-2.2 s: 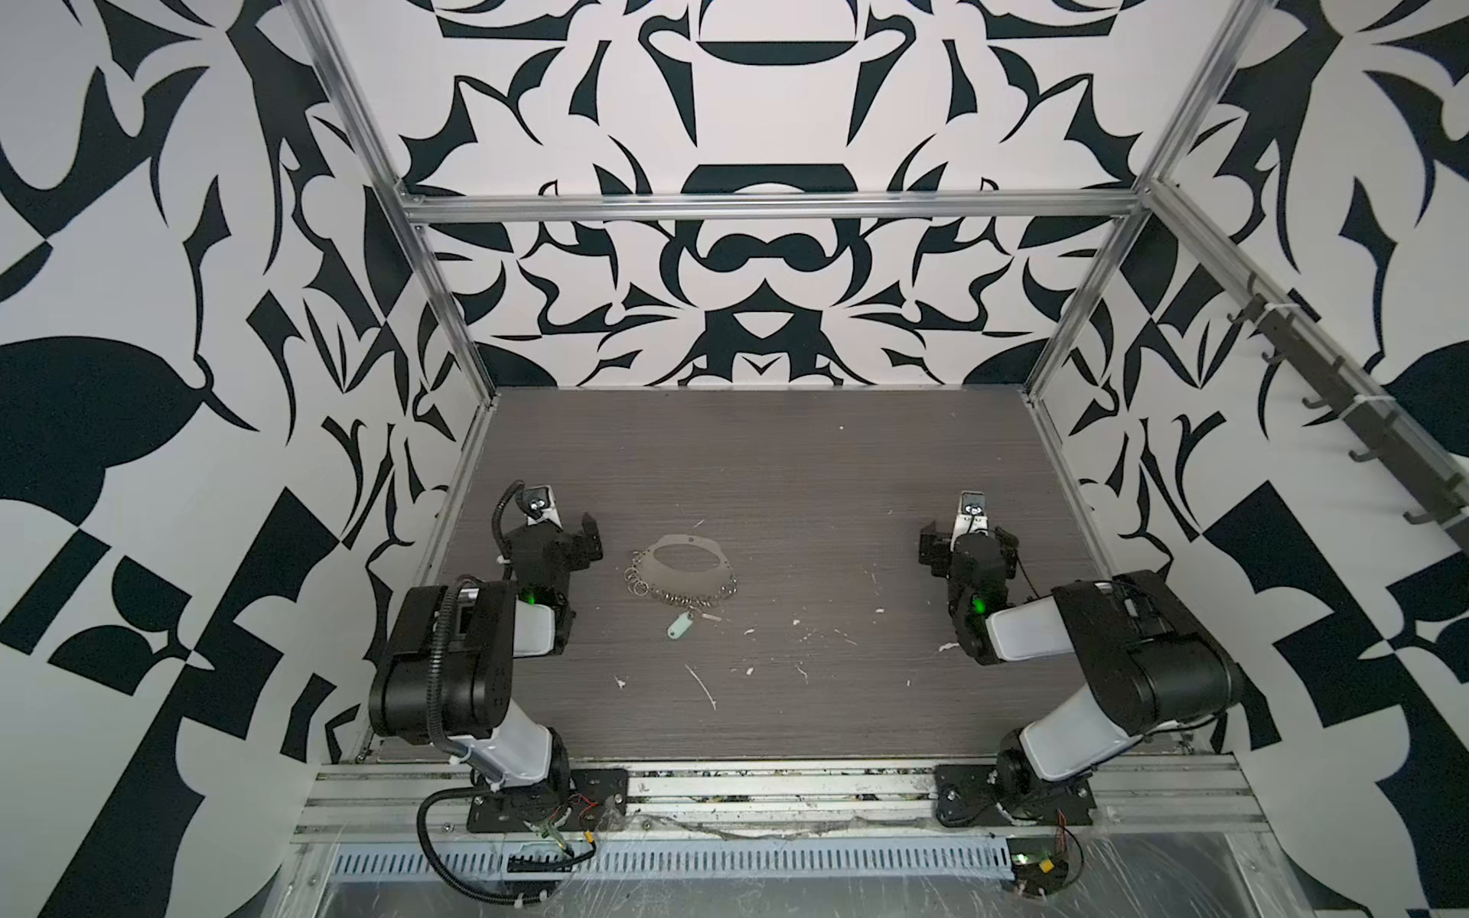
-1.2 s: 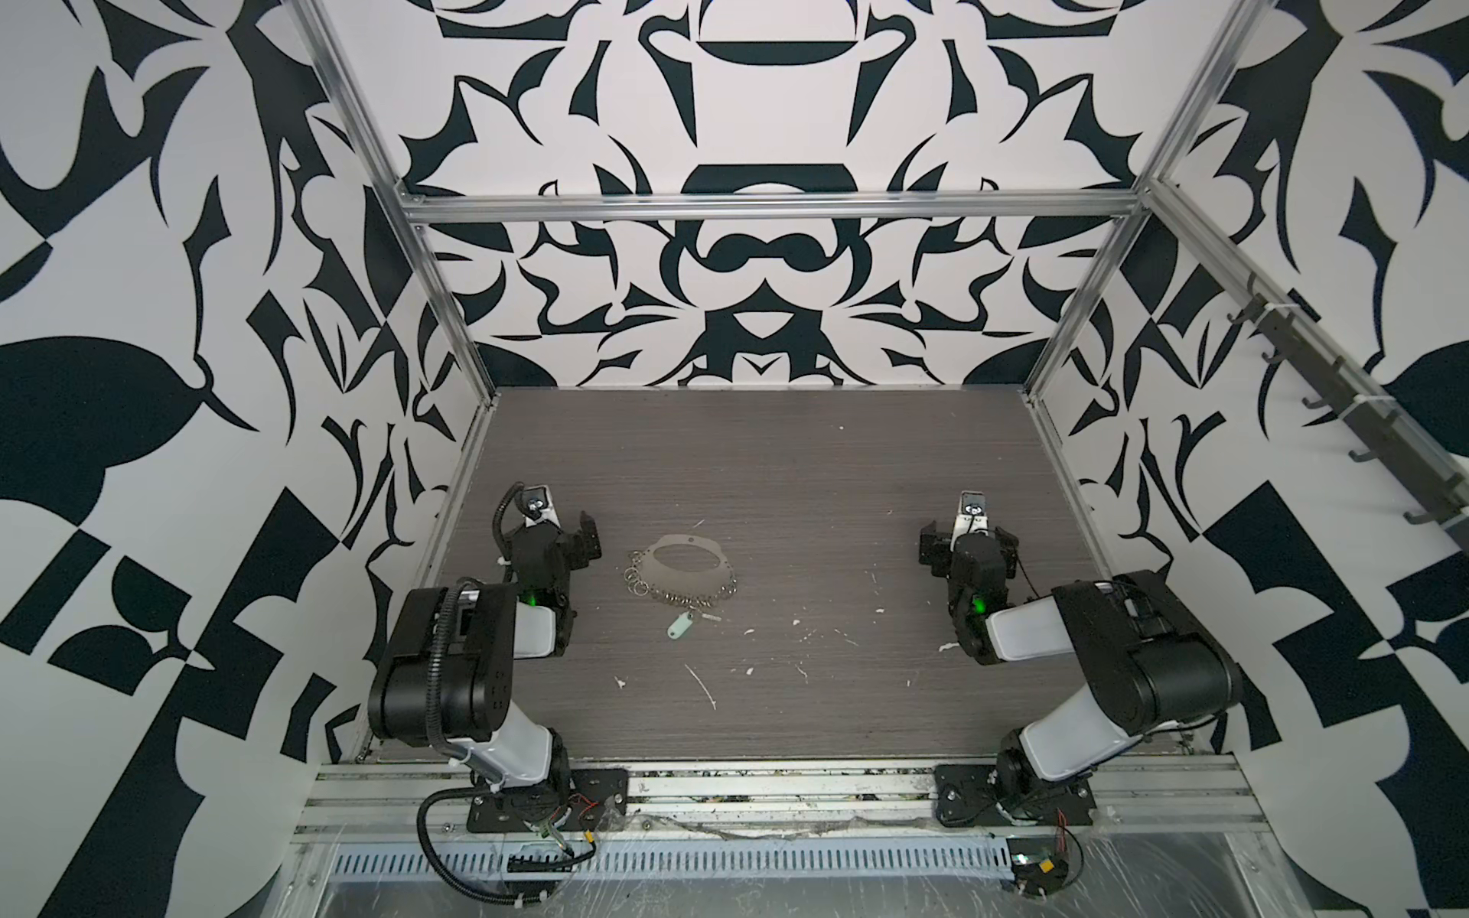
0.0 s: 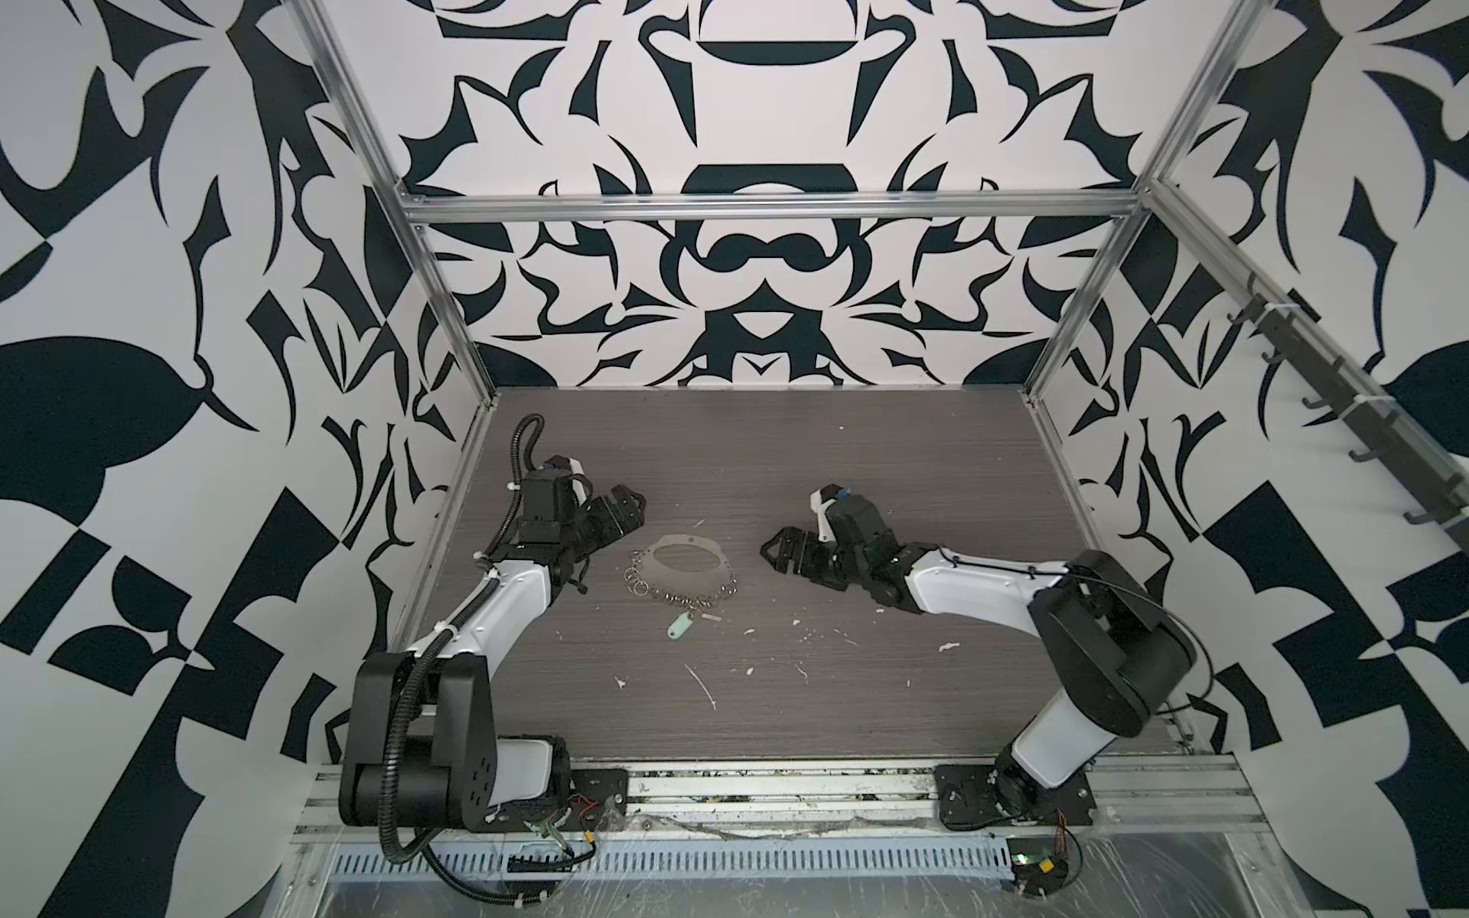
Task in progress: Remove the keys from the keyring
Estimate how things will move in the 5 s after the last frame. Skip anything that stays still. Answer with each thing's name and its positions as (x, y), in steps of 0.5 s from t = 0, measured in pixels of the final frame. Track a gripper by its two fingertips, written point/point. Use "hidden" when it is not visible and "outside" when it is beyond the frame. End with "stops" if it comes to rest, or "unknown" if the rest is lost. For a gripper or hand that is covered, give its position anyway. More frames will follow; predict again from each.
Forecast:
large metal keyring plate with small rings: (682, 569) (682, 569) (682, 569) (682, 569) (682, 569) (682, 569) (682, 568) (686, 573) (734, 584) (799, 577) (773, 592)
key with pale green tag: (682, 624) (682, 624) (682, 624) (682, 624) (682, 624) (682, 624) (684, 624) (697, 621) (755, 597) (808, 571) (801, 571)
robot's left gripper: (598, 525)/(641, 500) (604, 543)/(646, 517) (605, 551)/(647, 524) (602, 554)/(643, 526) (601, 556)/(643, 529) (601, 559)/(643, 531) (599, 560)/(641, 531) (597, 554)/(640, 529) (605, 506)/(645, 500) (671, 490)/(694, 506) (749, 522)/(759, 555)
robot's right gripper: (767, 548)/(806, 562) (721, 574)/(748, 578) (700, 600)/(713, 597) (692, 609)/(702, 605) (688, 612)/(697, 608) (683, 615)/(692, 611) (687, 612)/(692, 610) (703, 608)/(703, 608) (752, 565)/(752, 565) (809, 543)/(809, 543) (799, 557)/(799, 557)

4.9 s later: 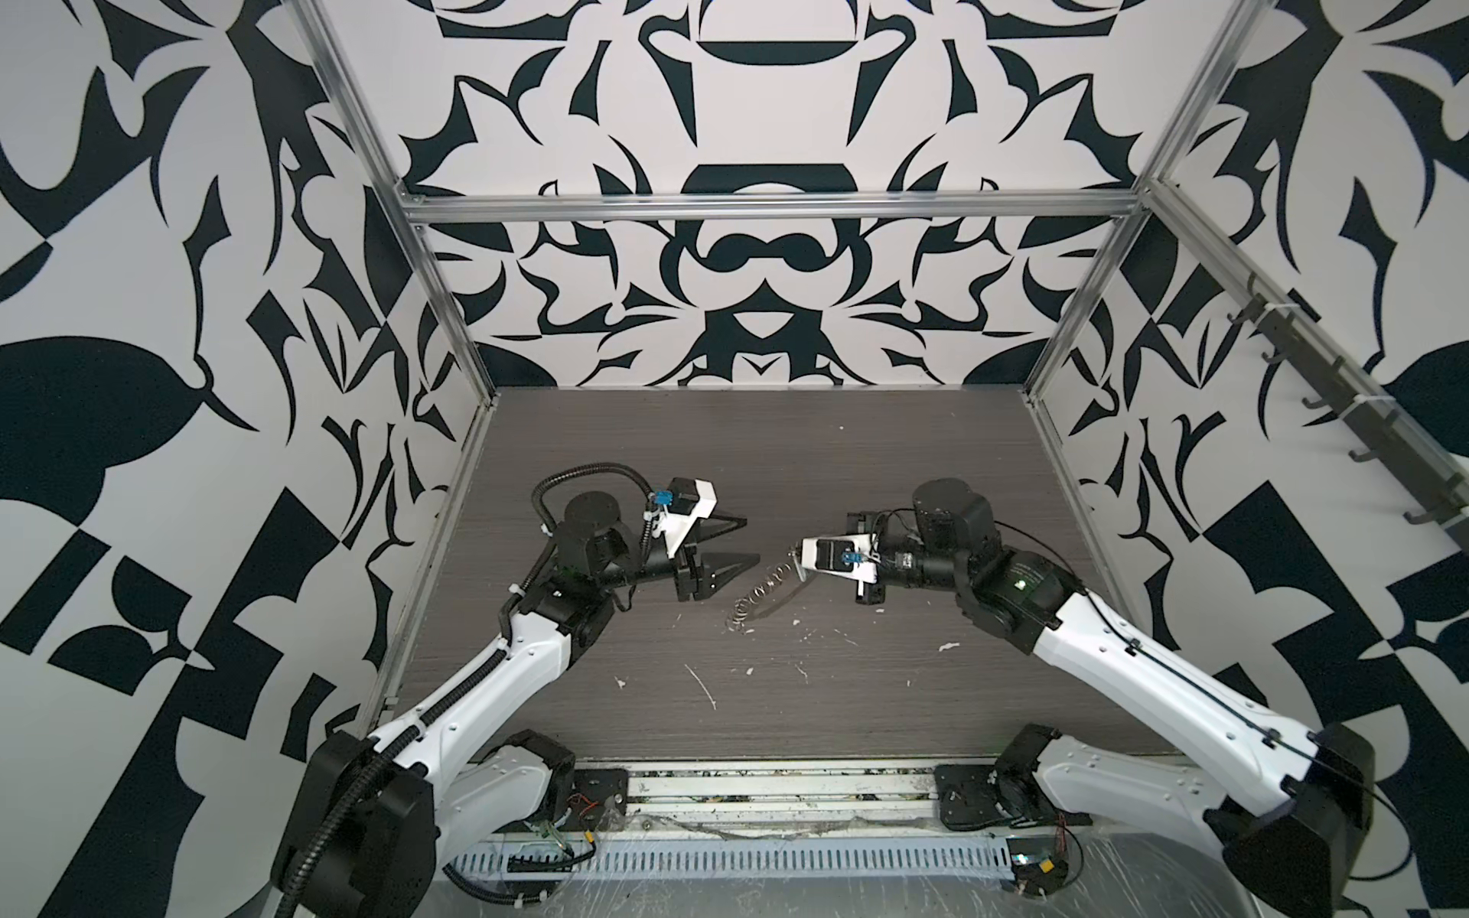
large metal keyring plate with small rings: (774, 590) (771, 601) (785, 601) (785, 599) (793, 586) (786, 568) (791, 563) (788, 564) (790, 591) (780, 597) (774, 589)
robot's left gripper: (744, 520)/(757, 555) (757, 524)/(762, 550) (774, 541)/(776, 564) (791, 553)/(792, 577) (799, 558)/(800, 576) (796, 562)/(796, 564) (793, 559)/(793, 560) (788, 562)/(788, 563) (782, 559)/(782, 559) (778, 568)/(778, 568) (776, 570)/(776, 570)

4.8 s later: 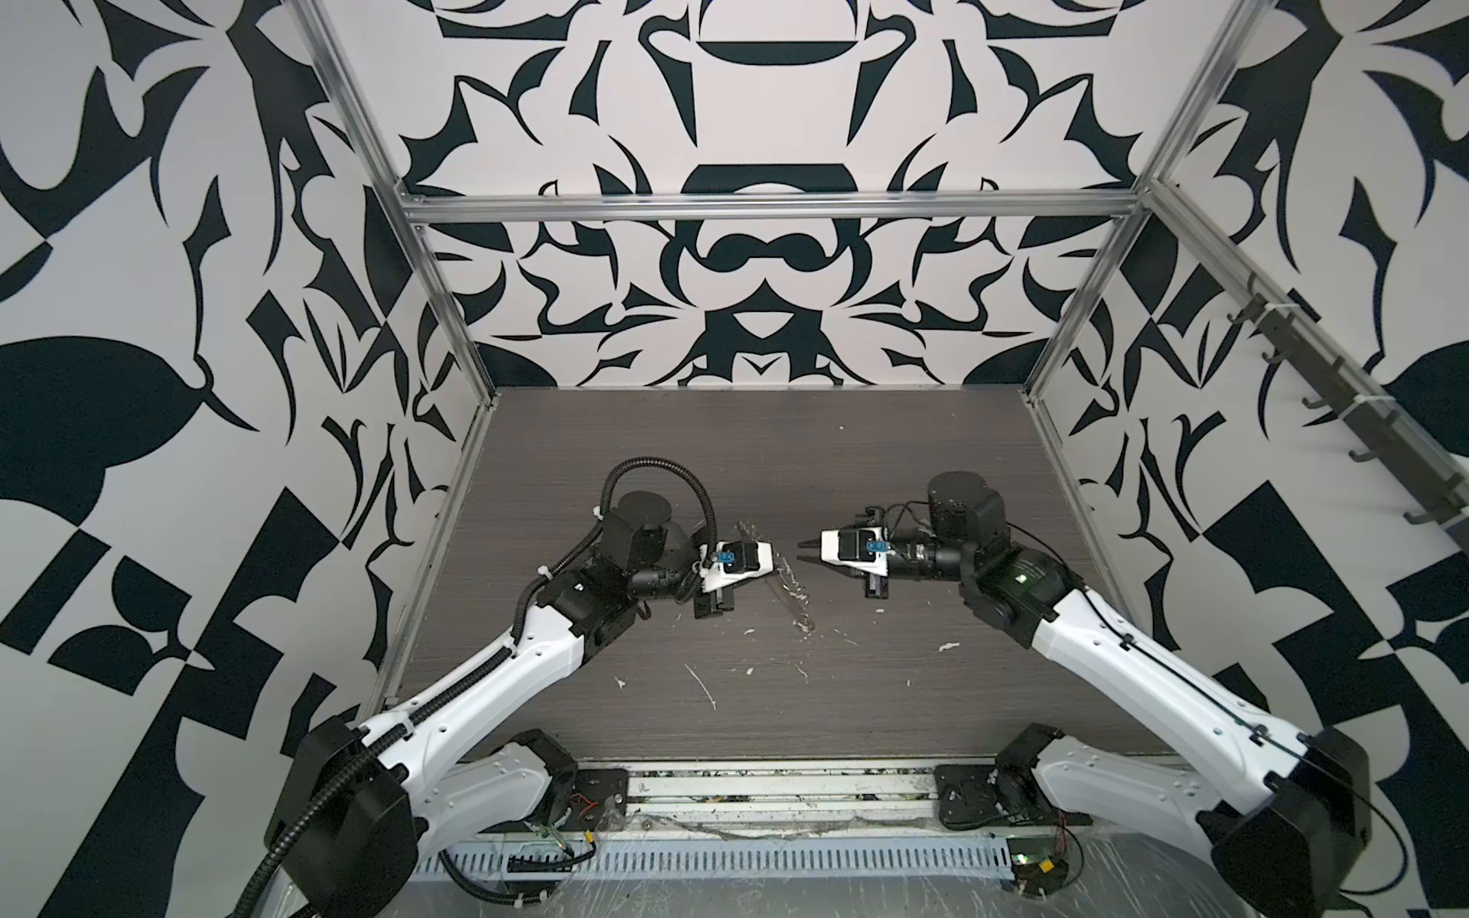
robot's left gripper: (776, 569)/(776, 569) (775, 573)/(775, 573) (774, 574)/(774, 574) (773, 574)/(773, 574) (770, 556)/(772, 574) (756, 545)/(759, 560) (755, 542)/(758, 558) (760, 544)/(761, 559) (764, 538)/(765, 549) stops
robot's right gripper: (799, 557)/(799, 546) (785, 581)/(784, 569) (781, 580)/(781, 570) (778, 575)/(778, 575) (775, 570)/(775, 570) (772, 567)/(772, 567) (776, 561)/(776, 561) (775, 550)/(775, 550) (774, 547)/(774, 547) (772, 545)/(772, 545) (785, 538)/(787, 524)

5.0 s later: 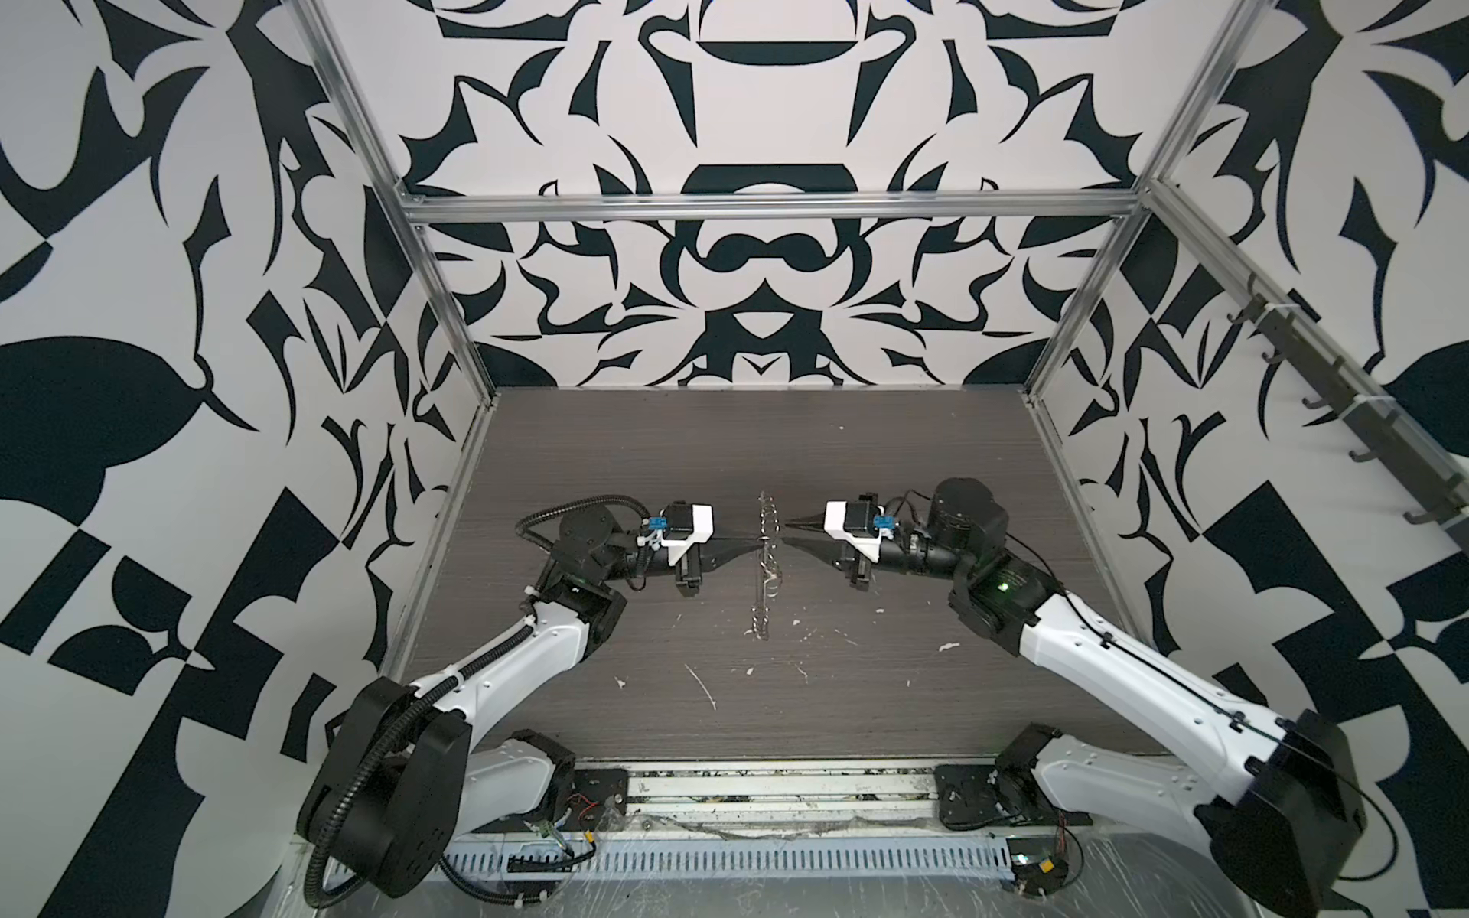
robot's right gripper: (785, 538)/(787, 524) (794, 566)/(800, 539) (769, 584)/(777, 542) (750, 569)/(764, 533) (763, 546)/(779, 517) (765, 541)/(778, 518) (750, 560)/(760, 538) (760, 549)/(768, 536) (769, 549)/(776, 537) (755, 563)/(773, 528) (749, 550)/(770, 519)

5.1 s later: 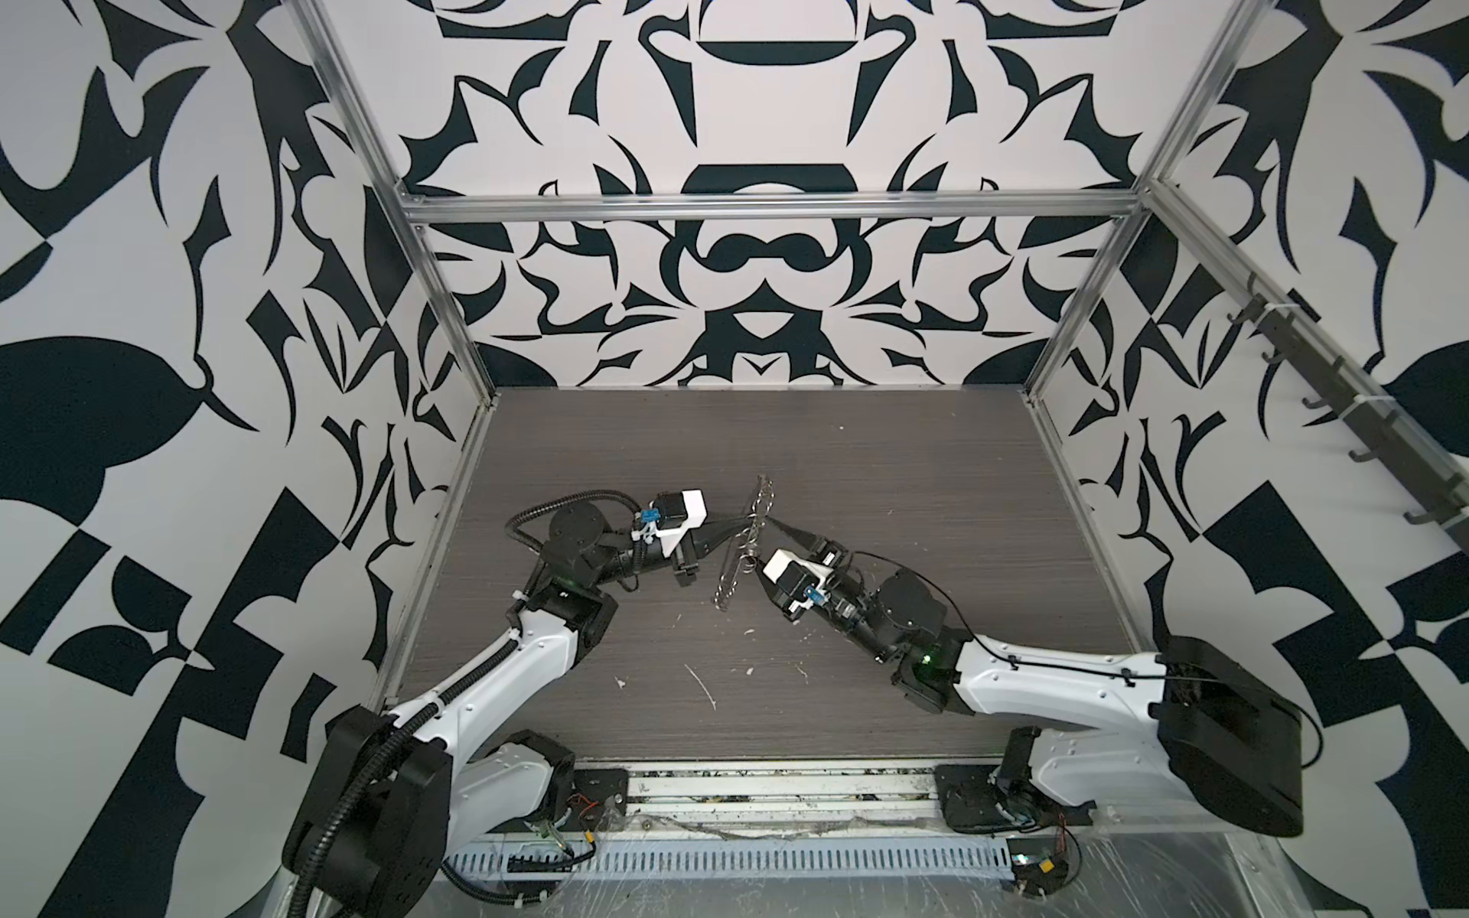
key with pale green tag: (755, 546) (755, 537) (754, 529) (752, 522) (751, 519) (754, 507) (761, 500) (764, 504) (764, 504) (774, 491) (778, 485)
robot's right gripper: (746, 549)/(767, 519) (758, 510)/(791, 486) (754, 516)/(781, 494) (742, 532)/(763, 511) (736, 532)/(749, 516) (746, 510)/(752, 504) (769, 498)/(769, 497) (773, 502)/(773, 502) (771, 504)/(771, 503) (783, 488)/(783, 487) (790, 479)/(790, 478)

